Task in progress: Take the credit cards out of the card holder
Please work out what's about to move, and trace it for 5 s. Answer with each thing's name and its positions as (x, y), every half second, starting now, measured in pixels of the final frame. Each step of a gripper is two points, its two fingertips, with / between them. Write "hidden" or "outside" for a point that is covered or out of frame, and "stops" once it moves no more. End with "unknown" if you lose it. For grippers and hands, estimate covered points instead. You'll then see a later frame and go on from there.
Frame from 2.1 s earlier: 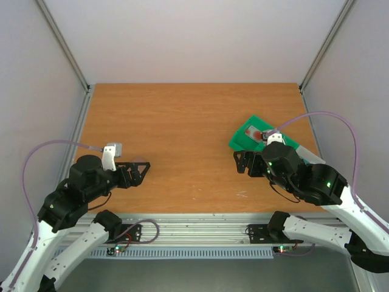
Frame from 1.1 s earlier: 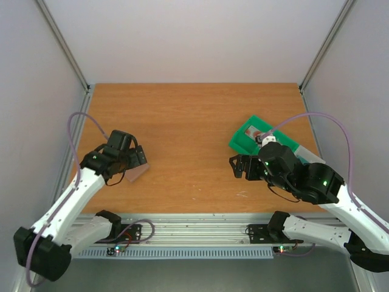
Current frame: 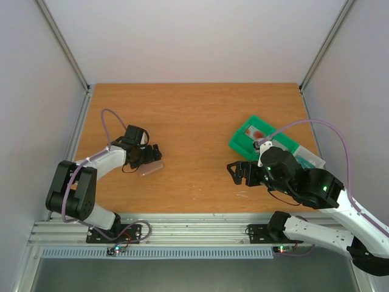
pink card holder: (149, 166) (165, 175) (166, 175) (166, 175) (167, 175) (170, 173) (174, 171) (182, 177) (189, 186) (187, 189) (187, 190)
robot's left gripper: (144, 161)/(161, 156) (160, 165)/(174, 162) (149, 182)/(160, 177) (153, 185)/(159, 177) (150, 184)/(155, 176) (155, 178)/(157, 176) (163, 171)/(163, 171) (172, 173)/(172, 173) (178, 179)/(178, 179) (173, 178)/(179, 174) (170, 188)/(174, 184)
robot's right gripper: (228, 172)/(249, 161) (228, 172)/(250, 161) (228, 174)/(249, 163) (227, 176)/(248, 165) (227, 175)/(247, 164) (226, 175)/(247, 164) (225, 177)/(244, 166) (221, 179)/(237, 169) (204, 191)/(212, 185) (193, 193)/(199, 187) (185, 189)/(191, 184)

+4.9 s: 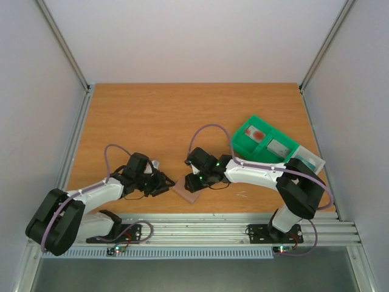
robot's left gripper: (169, 188)/(175, 184) (172, 187)/(176, 184) (173, 187)/(177, 183) (174, 187)/(177, 183) (175, 186)/(178, 183) (175, 182)/(179, 177) (176, 179)/(179, 177) (183, 188)/(186, 186) (185, 187)/(187, 185) (176, 184)/(184, 179) (172, 184)/(182, 178)
robot's right gripper: (186, 189)/(192, 184) (185, 190)/(191, 184) (188, 189)/(192, 185) (191, 186)/(191, 186) (196, 186)/(196, 186) (196, 186)/(196, 186) (192, 188)/(192, 188) (193, 187)/(193, 187) (202, 185)/(202, 185) (200, 184)/(200, 184) (194, 182)/(194, 182)

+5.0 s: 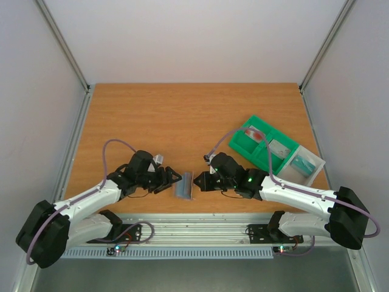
pink card holder: (184, 186) (185, 186) (189, 186) (191, 187) (192, 186) (194, 186) (194, 185) (194, 185) stops
robot's left gripper: (172, 184)/(181, 178) (168, 189)/(178, 184) (165, 190)/(173, 186) (171, 188)/(177, 185) (176, 186)/(176, 186) (178, 183)/(178, 183) (178, 182)/(178, 182) (178, 182)/(178, 182) (175, 185)/(175, 185) stops
robot's right gripper: (194, 182)/(194, 182) (200, 184)/(200, 184) (209, 186)/(209, 186) (211, 188)/(211, 188) (211, 188)/(211, 188) (207, 183)/(213, 180) (191, 188)/(202, 182) (189, 189)/(199, 184) (205, 189)/(211, 186) (204, 183)/(209, 180) (187, 186)/(190, 184)

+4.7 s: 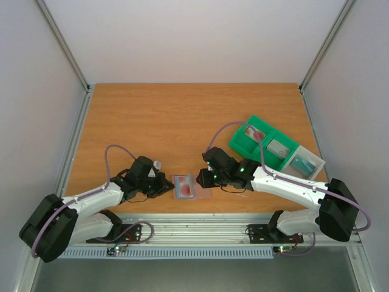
robot's right gripper: (197, 182)/(201, 180) (180, 186)/(183, 184) (186, 188)/(189, 185) (191, 189)/(194, 187) (188, 188)/(190, 186) (188, 189)/(190, 188) (189, 189)/(190, 189) (189, 190)/(192, 188) (189, 189)/(190, 189) (192, 189)/(192, 189) (191, 189)/(194, 188)

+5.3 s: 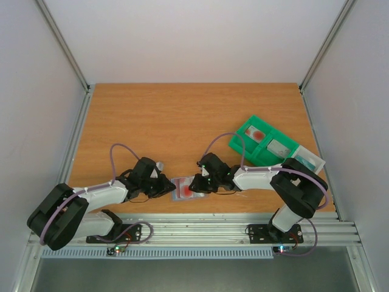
white card with red circles: (187, 187) (189, 187) (191, 186) (193, 186) (191, 188) (189, 191) (187, 173) (184, 156) (187, 153) (201, 147) (238, 130)
robot's left gripper: (173, 188)/(175, 187) (173, 188)/(175, 187) (171, 188)/(174, 186) (175, 176)/(182, 174) (181, 180)/(182, 180) (182, 181)/(182, 181) (177, 162)/(177, 162) (174, 151)/(174, 151) (173, 151)/(173, 151) (167, 164)/(176, 156) (159, 178)/(173, 171)
robot's right gripper: (189, 189)/(192, 188) (193, 185)/(193, 185) (199, 183)/(199, 183) (199, 184)/(199, 184) (196, 190)/(196, 190) (193, 188)/(194, 185) (194, 177)/(202, 173) (190, 164)/(193, 163) (190, 162)/(190, 162) (206, 153)/(206, 153) (241, 133)/(241, 133)

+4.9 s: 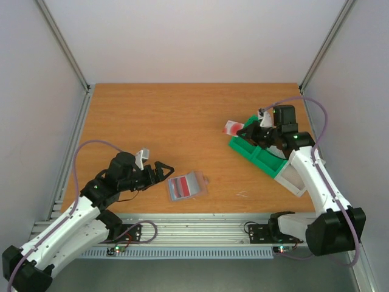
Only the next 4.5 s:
white card with red circles: (235, 129) (256, 133) (255, 133) (256, 132) (256, 133) (255, 133) (255, 133) hidden (255, 133) (255, 133)
robot's left gripper: (159, 177)/(173, 170) (158, 180)/(173, 174) (159, 181)/(174, 175) (159, 181)/(174, 175) (158, 181)/(174, 174) (157, 182)/(173, 175) (157, 184)/(173, 177) (159, 188)/(172, 180) (157, 183)/(170, 174) (153, 183)/(167, 175)
robot's right gripper: (237, 133)/(237, 133) (260, 135)/(260, 135) (259, 129)/(259, 129) (258, 130)/(259, 130) (259, 129)/(261, 130) (261, 128)/(264, 130) (256, 124)/(261, 127) (228, 144)/(233, 144) (206, 178)/(211, 175) (192, 187)/(197, 184)

